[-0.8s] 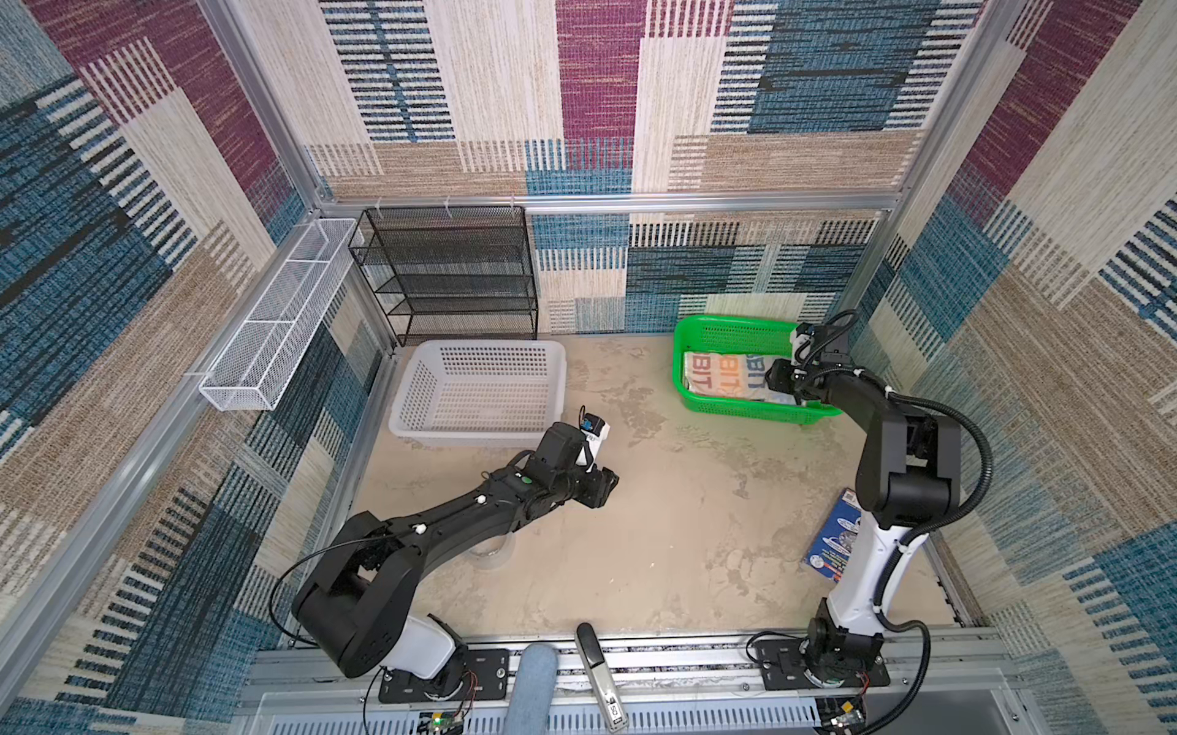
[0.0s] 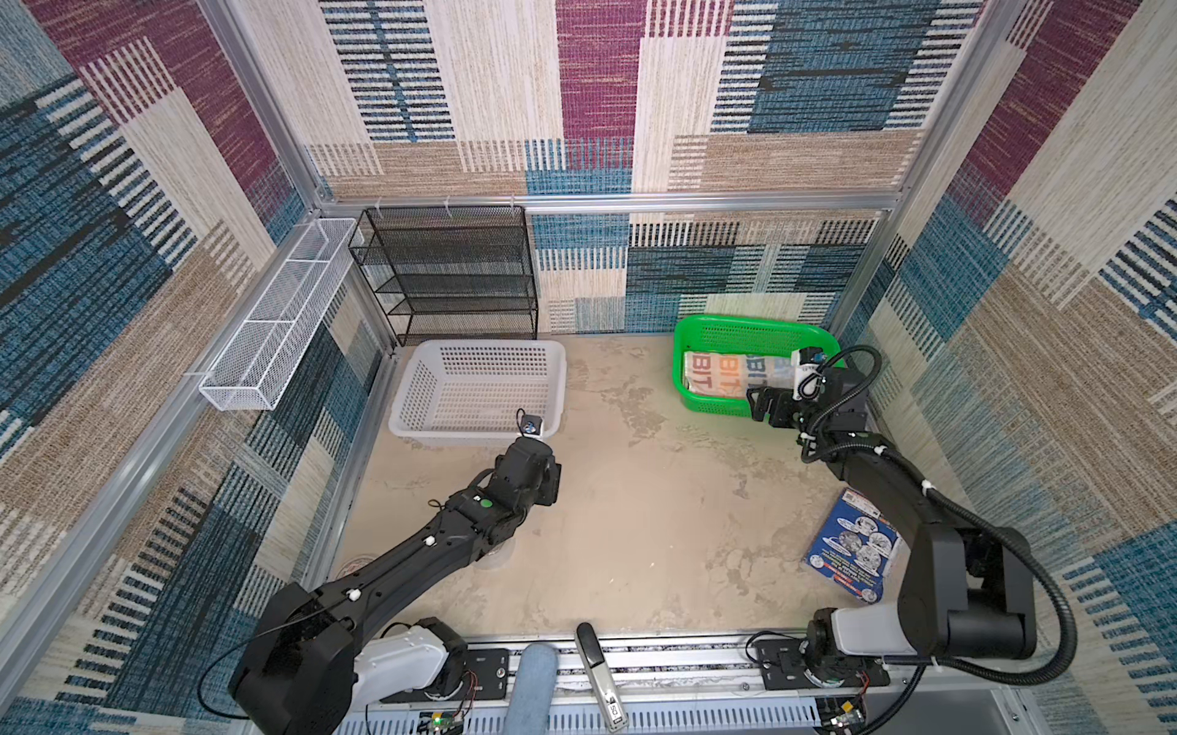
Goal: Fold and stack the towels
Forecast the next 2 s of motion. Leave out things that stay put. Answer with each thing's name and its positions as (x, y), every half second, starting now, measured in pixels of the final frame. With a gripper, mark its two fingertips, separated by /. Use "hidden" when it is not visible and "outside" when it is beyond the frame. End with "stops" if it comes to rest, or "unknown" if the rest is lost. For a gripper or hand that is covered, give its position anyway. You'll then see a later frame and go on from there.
robot's left gripper: (519, 462)/(553, 467) (456, 456)/(492, 453) (449, 446)/(486, 447) (437, 444)/(483, 440) (433, 446)/(478, 440)
robot's right gripper: (749, 392)/(790, 395) (734, 445)/(776, 441) (748, 434)/(793, 431) stops

